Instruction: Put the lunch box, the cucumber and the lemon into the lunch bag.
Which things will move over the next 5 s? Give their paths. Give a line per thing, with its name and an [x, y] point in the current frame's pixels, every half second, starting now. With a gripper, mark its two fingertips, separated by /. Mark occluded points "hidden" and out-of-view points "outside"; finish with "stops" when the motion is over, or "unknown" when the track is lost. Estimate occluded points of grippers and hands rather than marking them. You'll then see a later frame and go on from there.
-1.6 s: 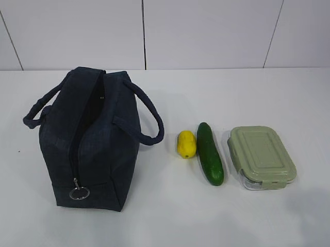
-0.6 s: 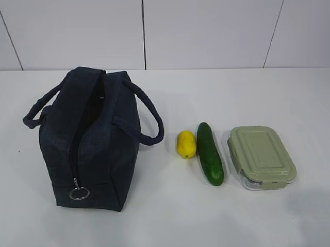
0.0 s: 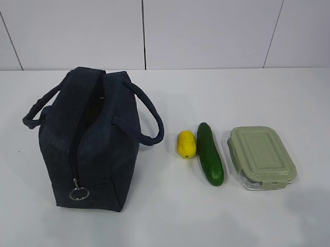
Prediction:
robot's right gripper: outside outside/[305, 136] [273, 167]/[287, 168] [272, 121]/[281, 129] [282, 130]/[291, 137] [295, 147]/[303, 157] [294, 138]/[304, 148] [292, 132]/[303, 141] [279, 143]/[289, 151] [277, 150]/[287, 158] [270, 151]/[280, 159]

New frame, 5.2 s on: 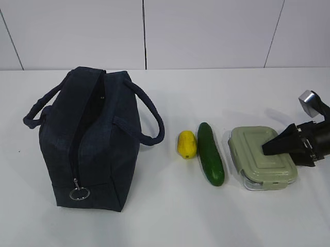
navy lunch bag: [91, 138] [91, 138] [91, 138] [91, 138] [91, 138] [91, 138] [91, 138] [91, 138] [75, 137] [70, 131] [66, 125]
green-lidded lunch box: [262, 157] [259, 158] [256, 159] [253, 160] stops
robot's left gripper: outside outside outside outside outside outside outside/[7, 122] [48, 116]/[65, 116] [45, 119]/[46, 119] [35, 90]/[36, 91] [43, 98]/[44, 98]
robot's right gripper: [267, 153]/[277, 162] [263, 152]/[272, 161] stops

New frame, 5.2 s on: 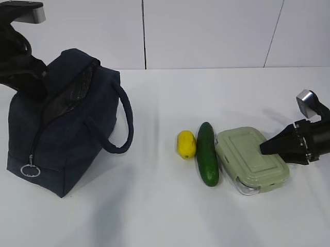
navy lunch bag: [65, 123] [65, 124] [63, 125] [62, 125] [62, 126] [62, 126] [63, 126] [67, 127] [70, 128] [66, 126] [64, 124]
green-lidded lunch box: [252, 160] [252, 159] [252, 154] [251, 142] [229, 127] [207, 113] [178, 92] [148, 72] [135, 82] [127, 108] [118, 119]
robot's left gripper: [43, 98]/[43, 98] [41, 98]/[42, 98] [43, 102]/[44, 102] [43, 103]/[43, 103] [42, 103]/[43, 103] [42, 103]/[43, 104] [41, 105]/[42, 106] [51, 105]/[51, 105] [66, 103]/[66, 103] [71, 101]/[72, 101] [78, 99]/[79, 99]
robot's right gripper: [265, 153]/[270, 160] [264, 152]/[270, 159] [265, 145]/[271, 153] [267, 132]/[274, 140] [268, 112]/[274, 121] [232, 101]/[238, 110] [190, 85]/[196, 94] [162, 61]/[169, 72] [151, 68]/[158, 79] [141, 99]/[149, 108] [131, 111]/[139, 120]

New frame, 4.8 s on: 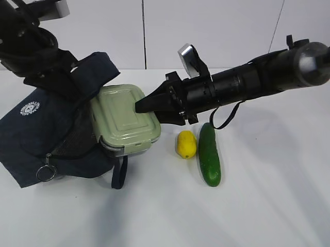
navy lunch bag: [63, 125] [65, 123] [70, 123] [75, 127] [77, 128] [80, 129] stops
green-lidded lunch box: [125, 120] [105, 118] [91, 115] [87, 121] [89, 125] [91, 129] [92, 134] stops
robot's left gripper: [77, 99]/[77, 99] [81, 99]/[81, 99] [86, 101]/[87, 101] [96, 102]/[97, 102] [99, 102]/[99, 102] [101, 104]/[101, 104] stops
robot's right gripper: [139, 108]/[146, 117] [117, 105]/[125, 114] [101, 101]/[110, 110] [94, 107]/[105, 114] [98, 115]/[109, 120] [99, 120]/[111, 125] [102, 119]/[114, 125] [145, 88]/[156, 95] [200, 107]/[216, 107] [206, 119]/[223, 121] [198, 134]/[214, 135]

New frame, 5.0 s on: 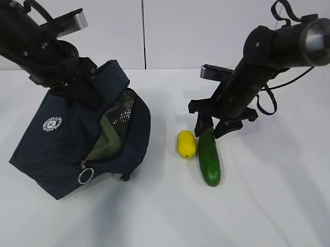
green cucumber: [209, 154] [192, 142] [175, 130] [157, 122] [133, 126] [109, 129] [98, 133] [96, 134] [95, 134] [98, 135] hidden
robot's left gripper: [100, 106]/[100, 106] [100, 107]/[100, 107] [99, 107]/[100, 107] [100, 108]/[100, 108] [100, 109]/[101, 109] [100, 110]/[100, 110] [100, 110]/[101, 110] [100, 110]/[100, 110] [100, 111]/[100, 111] [99, 112]/[99, 112] [99, 113]/[99, 113]
robot's right gripper: [198, 133]/[214, 135] [199, 143]/[214, 145] [184, 108]/[195, 110] [136, 112]/[145, 117] [101, 96]/[108, 103] [93, 99]/[104, 113] [100, 94]/[110, 110] [145, 91]/[157, 100] [192, 118]/[211, 116] [180, 134]/[200, 130] [175, 144]/[195, 141]

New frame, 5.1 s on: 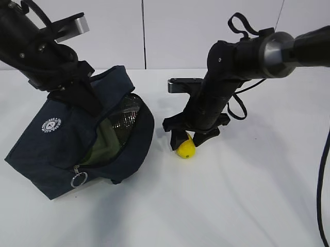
navy lunch bag: [80, 134] [80, 134] [80, 134] [80, 134] [80, 134] [80, 134] [80, 134] [80, 134] [91, 132] [139, 122] [173, 111]
green-lidded lunch box: [91, 139] [91, 139] [91, 139] [91, 139] [91, 139] [91, 139] [91, 139] [91, 139] [99, 139] [136, 129] [169, 123]
green cucumber: hidden [94, 137] [94, 138] [91, 138] [88, 139] [87, 139] [87, 139] [86, 139] hidden hidden hidden
yellow lemon: [186, 145] [182, 137] [148, 110] [137, 120] [125, 129] [123, 131] [123, 131] [122, 129] [126, 118] [147, 94] hidden
robot's left gripper: [98, 113]/[99, 113] [98, 114]/[98, 113] [98, 114]/[98, 113] [98, 114]/[98, 113] [98, 114]/[98, 113] [98, 114]/[98, 113] [98, 114]/[98, 113] [98, 114]/[98, 114] [102, 112]/[102, 112] [134, 100]/[135, 100] [186, 98]/[186, 98]
robot's right gripper: [175, 146]/[194, 143] [176, 137]/[188, 136] [142, 109]/[153, 110] [114, 109]/[127, 115] [116, 108]/[130, 113] [148, 112]/[162, 117] [147, 128]/[161, 135] [133, 128]/[145, 137] [136, 131]/[136, 131] [169, 87]/[169, 87] [195, 73]/[195, 73]

